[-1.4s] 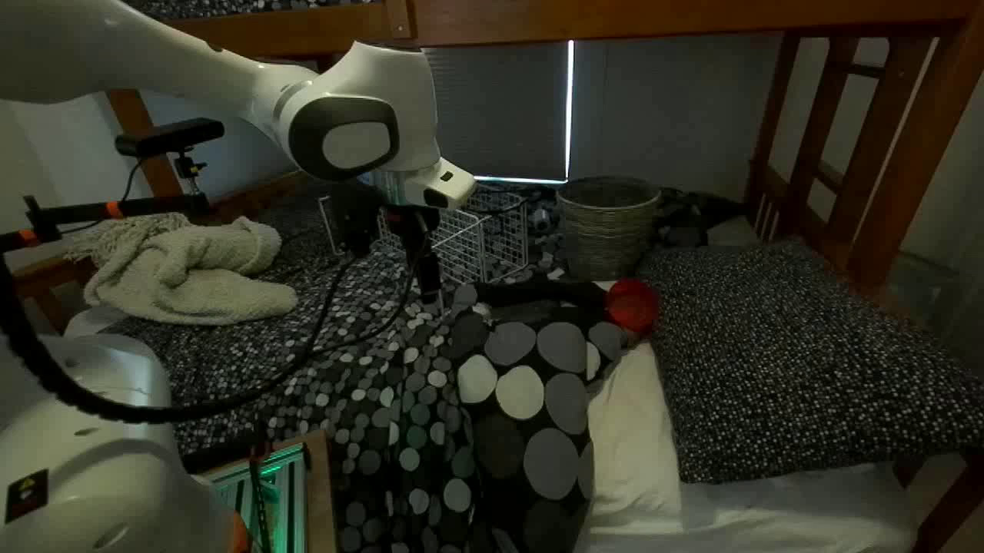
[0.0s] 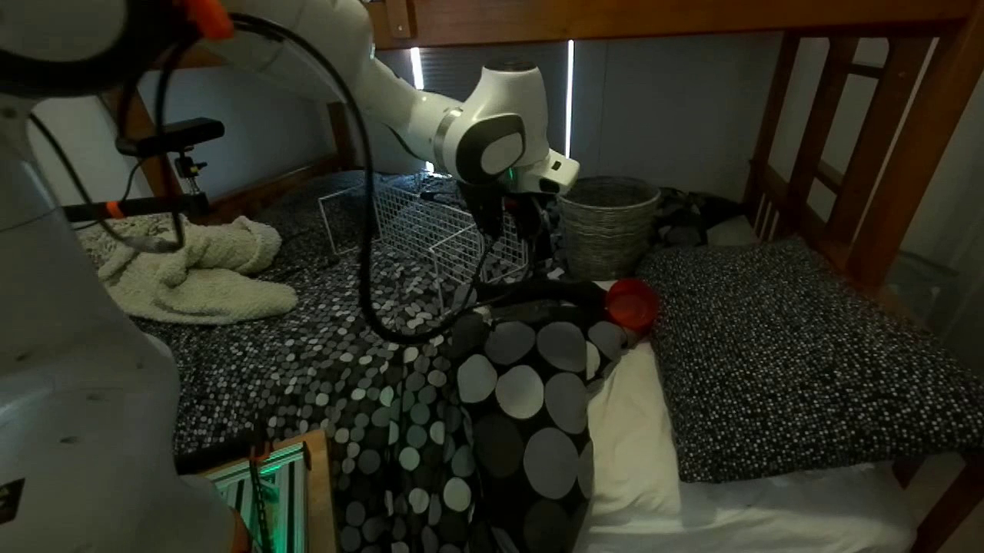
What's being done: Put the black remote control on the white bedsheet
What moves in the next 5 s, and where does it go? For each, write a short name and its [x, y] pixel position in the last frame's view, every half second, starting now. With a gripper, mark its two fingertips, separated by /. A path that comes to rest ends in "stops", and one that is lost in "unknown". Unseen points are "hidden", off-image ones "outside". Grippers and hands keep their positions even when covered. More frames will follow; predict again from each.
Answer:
gripper: [540, 268]/[523, 241] [542, 266]/[524, 239] [508, 289]/[495, 261] [510, 310]/[505, 282] [518, 328]/[514, 301] [520, 342]/[516, 316] [522, 326]/[518, 314] [528, 296]/[528, 295] [528, 283]/[525, 275] [521, 313]/[513, 291] [525, 322]/[518, 298]

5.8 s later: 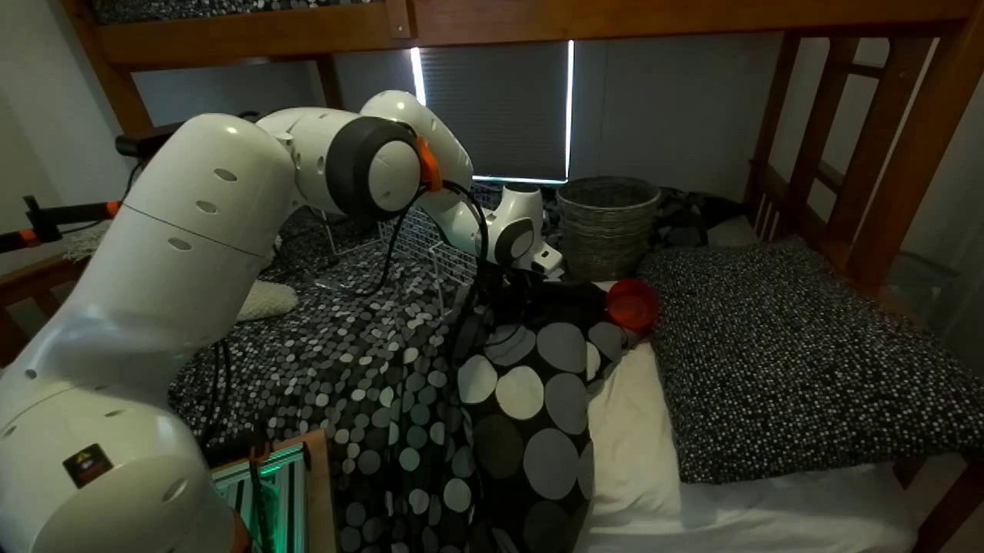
black remote control: [527, 315] [527, 316] [526, 315] [529, 296] [532, 258] [535, 289] [535, 289] [562, 302] [616, 360] stops
gripper: [525, 324]/[519, 307] [521, 338]/[516, 325] [520, 336]/[516, 327] [531, 302]/[527, 292] [530, 263]/[523, 252] [533, 307]/[522, 299] [532, 306]/[521, 299] [581, 317]/[566, 313] [659, 363]/[635, 360] [638, 363]/[612, 360] [640, 360]/[614, 360]

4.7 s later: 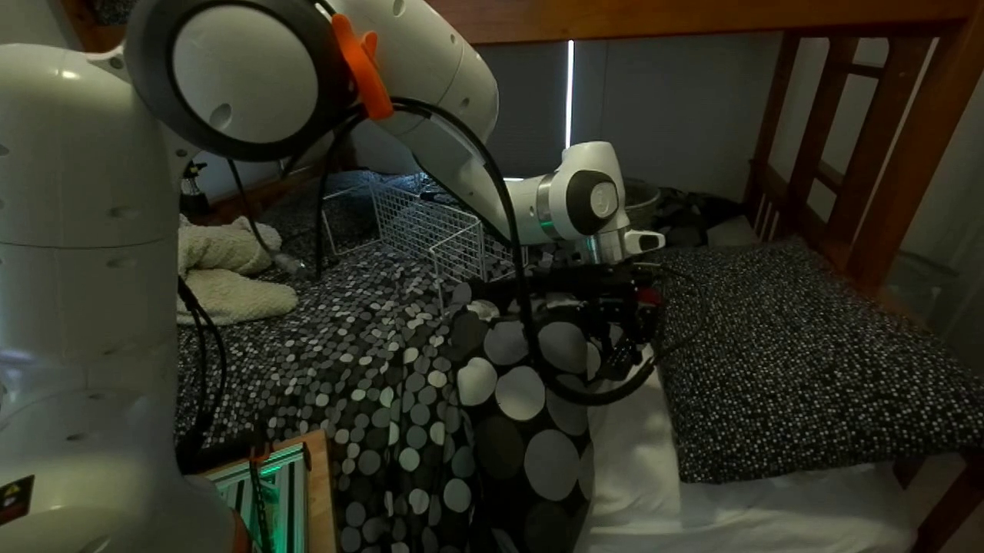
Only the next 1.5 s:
black remote control: [615, 363] [613, 367] [616, 395] [630, 406]
gripper: [638, 362]/[612, 360] [641, 359]/[615, 361] [633, 404]/[608, 406] [646, 400]/[624, 402]

